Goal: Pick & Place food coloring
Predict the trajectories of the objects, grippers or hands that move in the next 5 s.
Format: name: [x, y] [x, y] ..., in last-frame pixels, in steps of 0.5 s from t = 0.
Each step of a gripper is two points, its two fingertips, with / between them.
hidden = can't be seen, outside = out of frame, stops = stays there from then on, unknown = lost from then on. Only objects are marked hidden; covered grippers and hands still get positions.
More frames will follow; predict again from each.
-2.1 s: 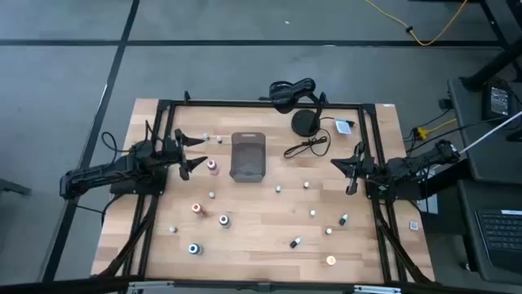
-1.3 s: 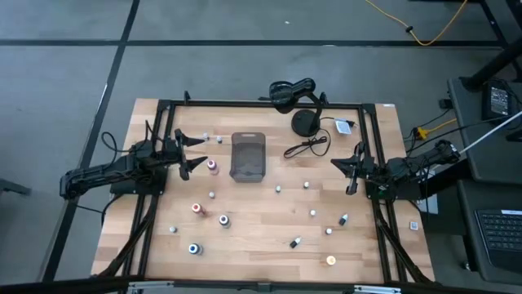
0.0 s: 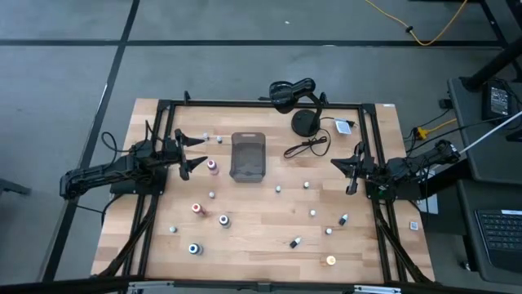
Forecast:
robot's left gripper: [206, 141]/[208, 157] [206, 141]/[208, 157] [206, 141]/[208, 157] [206, 141]/[208, 157] [204, 140]/[206, 155] [195, 131]/[197, 148] [189, 124]/[191, 141] [189, 115]/[191, 133] [197, 105]/[203, 122] [204, 95]/[214, 109] [203, 89]/[217, 100]

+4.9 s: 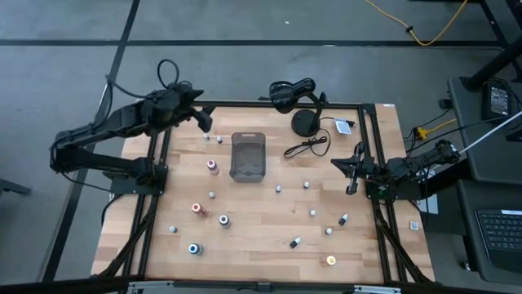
robot's left gripper: [204, 90]/[217, 102] [198, 89]/[212, 100] [203, 98]/[215, 110] [213, 111]/[221, 124] [213, 119]/[217, 133] [214, 124]/[217, 138] [216, 127]/[219, 141] [219, 129]/[221, 143] [218, 131]/[221, 143] [220, 135]/[221, 141] [219, 138]/[219, 140]

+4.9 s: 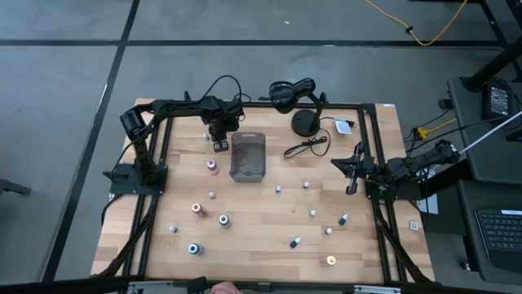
robot's left gripper: [220, 138]/[220, 139] [219, 136]/[219, 138] [213, 133]/[214, 135] [202, 145]/[203, 147] [211, 149]/[211, 152] [229, 147]/[229, 150] [246, 151]/[247, 153] [255, 158]/[255, 160] [258, 163]/[258, 166] [258, 166]/[258, 168] [259, 171]/[259, 173]

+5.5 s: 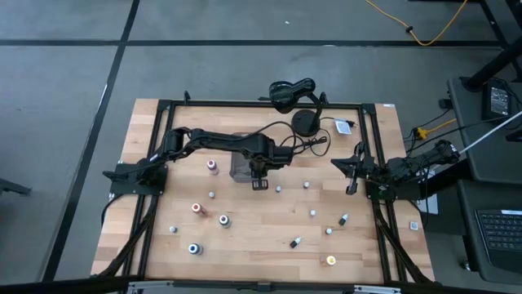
robot's left gripper: [259, 171]/[259, 173] [258, 172]/[258, 174] [259, 170]/[259, 177] [259, 166]/[260, 177] [254, 159]/[255, 171] [230, 148]/[234, 159] [210, 137]/[217, 145] [206, 129]/[214, 136] [204, 129]/[212, 136] [203, 132]/[211, 138] [203, 133]/[210, 140]

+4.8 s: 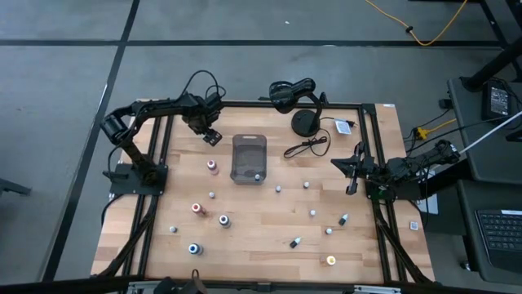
robot's left gripper: [203, 133]/[210, 140] [205, 134]/[210, 138] [206, 136]/[208, 137] [204, 137]/[205, 138] [196, 147]/[198, 149] [206, 140]/[207, 142] [234, 138]/[234, 140] [248, 149]/[249, 152] [254, 161]/[255, 163] [258, 166]/[258, 168] [258, 169]/[258, 171]

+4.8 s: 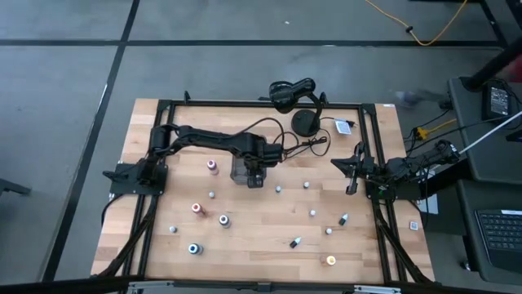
robot's left gripper: [258, 168]/[258, 170] [258, 169]/[258, 171] [258, 167]/[258, 173] [261, 162]/[262, 174] [259, 154]/[259, 167] [248, 146]/[249, 160] [227, 139]/[231, 152] [211, 139]/[217, 150] [202, 139]/[210, 149] [195, 141]/[203, 151] [191, 145]/[200, 154]

